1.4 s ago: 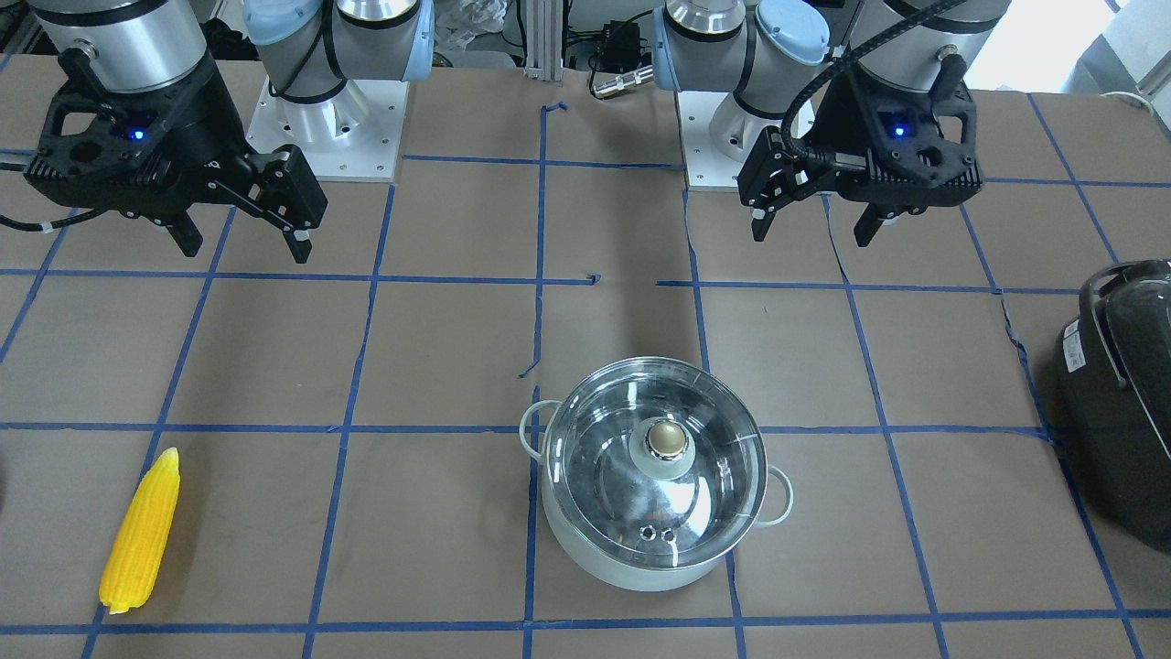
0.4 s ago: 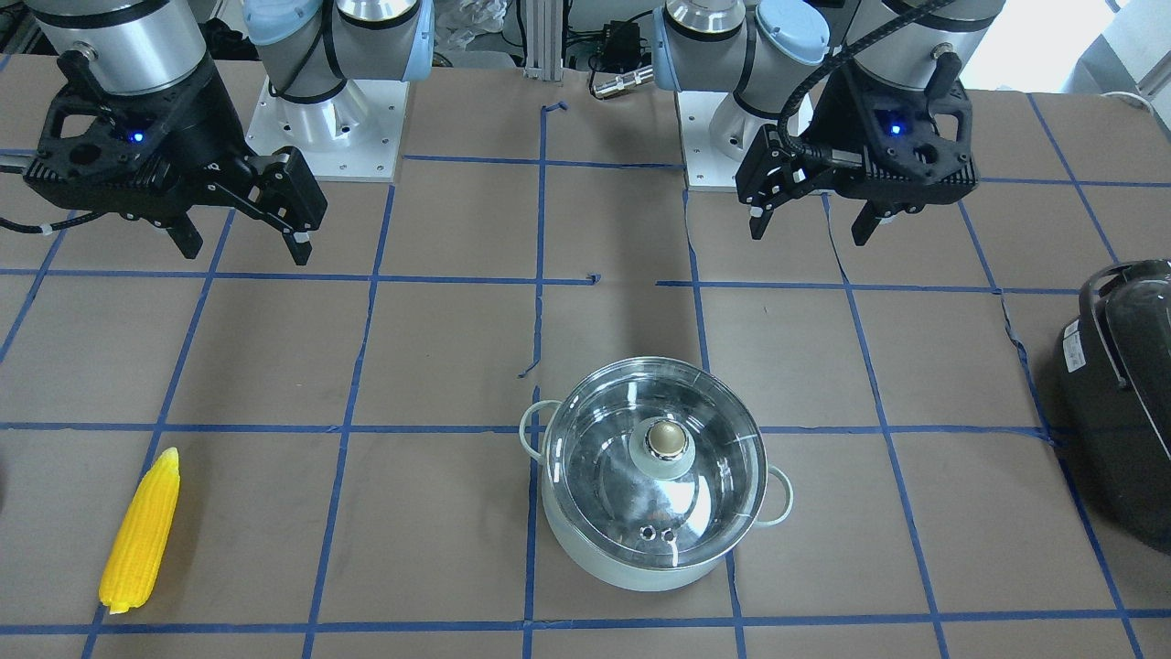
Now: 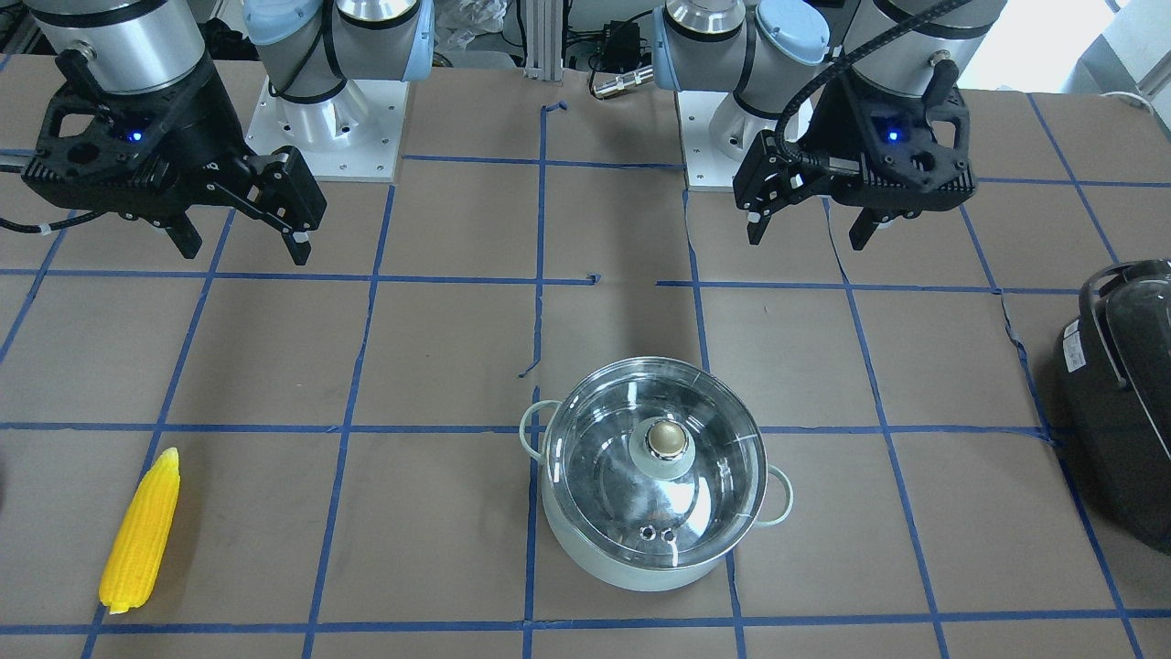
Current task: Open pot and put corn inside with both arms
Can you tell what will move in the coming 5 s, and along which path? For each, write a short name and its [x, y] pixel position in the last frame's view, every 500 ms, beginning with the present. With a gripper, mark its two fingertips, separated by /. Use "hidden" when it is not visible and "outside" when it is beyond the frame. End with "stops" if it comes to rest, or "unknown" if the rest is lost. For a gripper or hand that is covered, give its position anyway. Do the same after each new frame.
glass pot lid: [655, 458] [655, 458] [655, 458] [655, 458] [655, 458] [655, 458] [655, 458] [655, 458] [654, 457] [654, 455] [688, 438]
robot's left gripper: [849, 243]/[755, 238] [827, 272]/[734, 271] [817, 291]/[724, 290] [762, 378]/[672, 380] [710, 434]/[627, 437] [696, 455]/[620, 460] [688, 453]/[624, 458] [688, 451]/[624, 455] [684, 449]/[628, 453] [678, 449]/[636, 452] [692, 437]/[649, 440]

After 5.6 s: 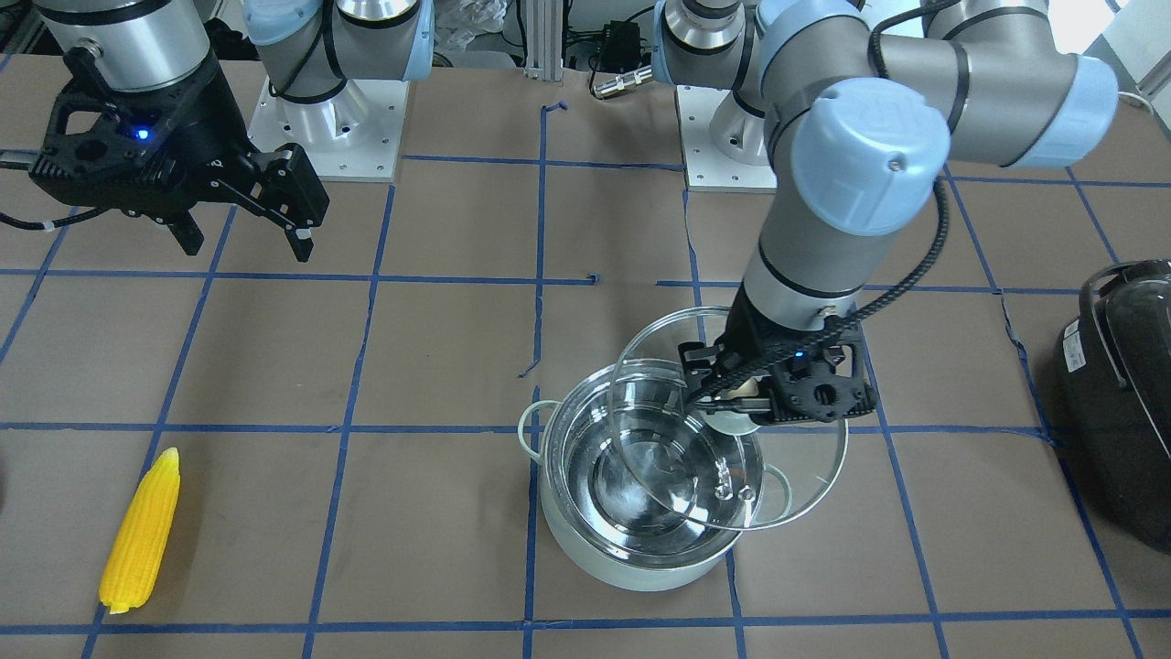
glass pot lid: [728, 417] [831, 422] [929, 427] [931, 454] [933, 480] [931, 495] [912, 474] [897, 457] [890, 447] [884, 438] [882, 436]
robot's left gripper: [751, 402]/[705, 407] [865, 397]/[820, 399] [958, 424]/[918, 422] [943, 489]/[905, 487] [921, 518]/[882, 514] [962, 490]/[924, 487] [936, 465]/[900, 463] [925, 455]/[890, 452] [916, 433]/[884, 434] [912, 422]/[877, 423] [941, 400]/[876, 401]

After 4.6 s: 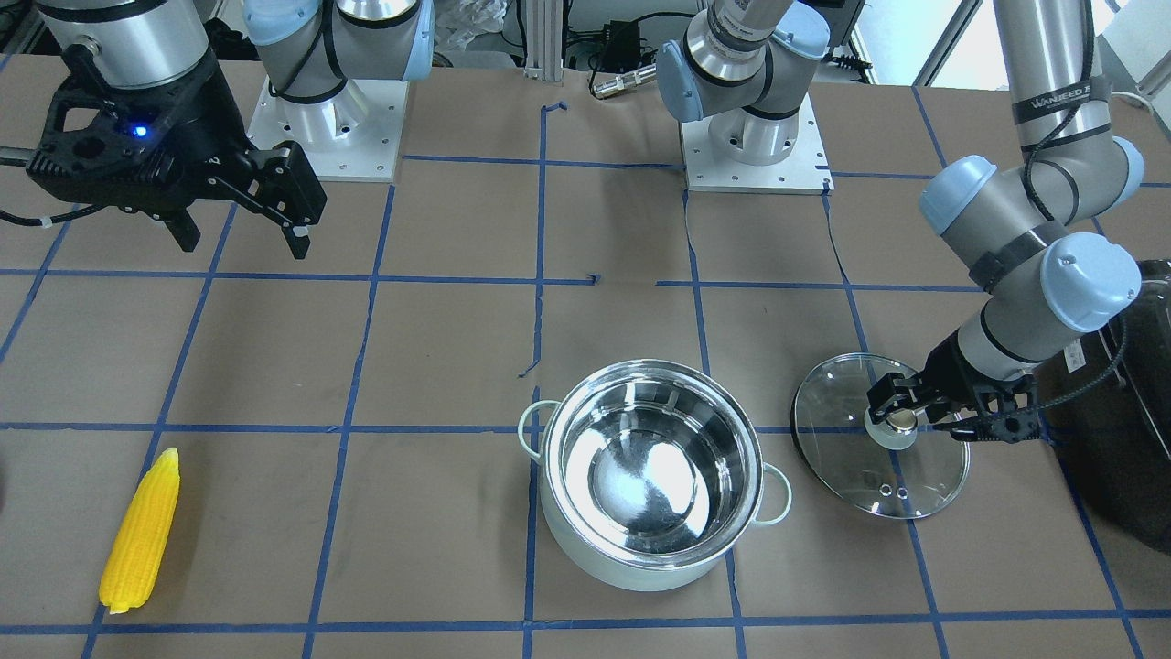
robot's left gripper: [918, 419]/[874, 420] [943, 377]/[875, 377] [869, 252]/[787, 255] [766, 208]/[674, 201] [816, 225]/[722, 221] [861, 229]/[768, 227] [874, 220]/[782, 222] [863, 216]/[771, 215] stops
robot's right gripper: [300, 251]/[198, 244] [300, 252]/[198, 245] [300, 252]/[199, 246] [301, 252]/[200, 245] [286, 260]/[185, 252] [188, 341]/[94, 327] [165, 449]/[80, 442] [169, 505]/[88, 499] [184, 524]/[107, 521] [188, 521]/[121, 518] [169, 519]/[125, 518]

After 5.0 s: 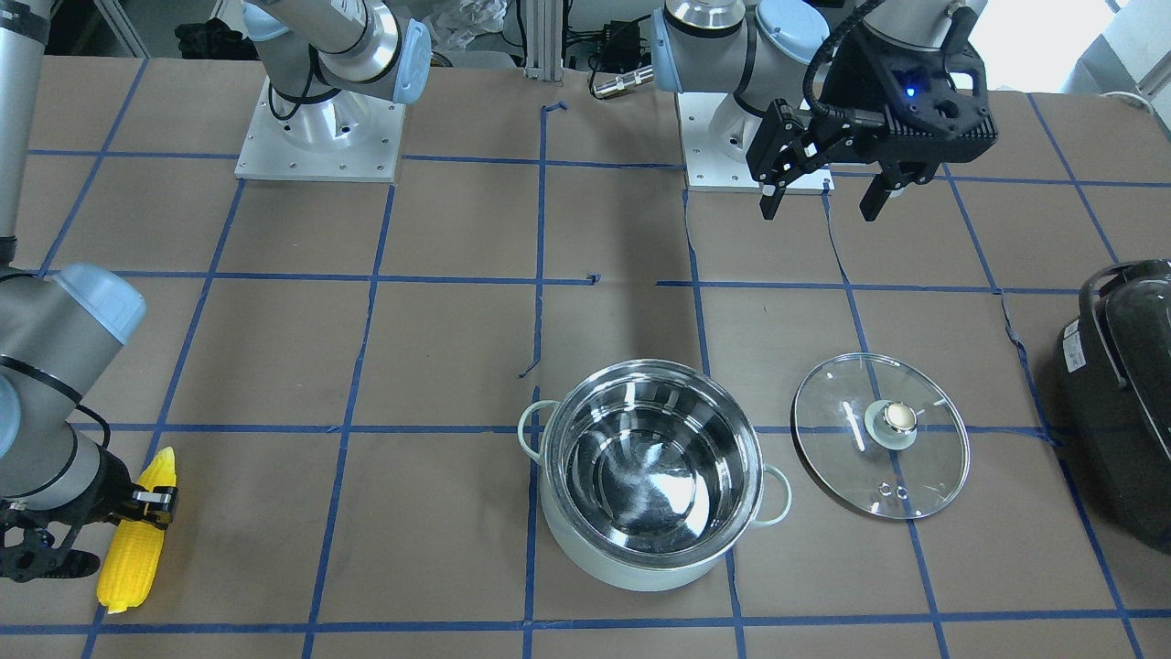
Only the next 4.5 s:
yellow corn cob: [139, 533] [223, 534] [312, 532] [520, 472] [574, 463] [614, 459] [654, 455] [660, 461] [659, 469] [659, 478]
robot's right gripper: [167, 519]/[126, 518] [178, 520]/[142, 521] [335, 501]/[296, 503] [533, 439]/[502, 439] [665, 422]/[638, 421] [687, 418]/[661, 417] [688, 414]/[651, 413] [690, 411]/[608, 409] [569, 408]/[475, 405] [371, 338]/[266, 328]

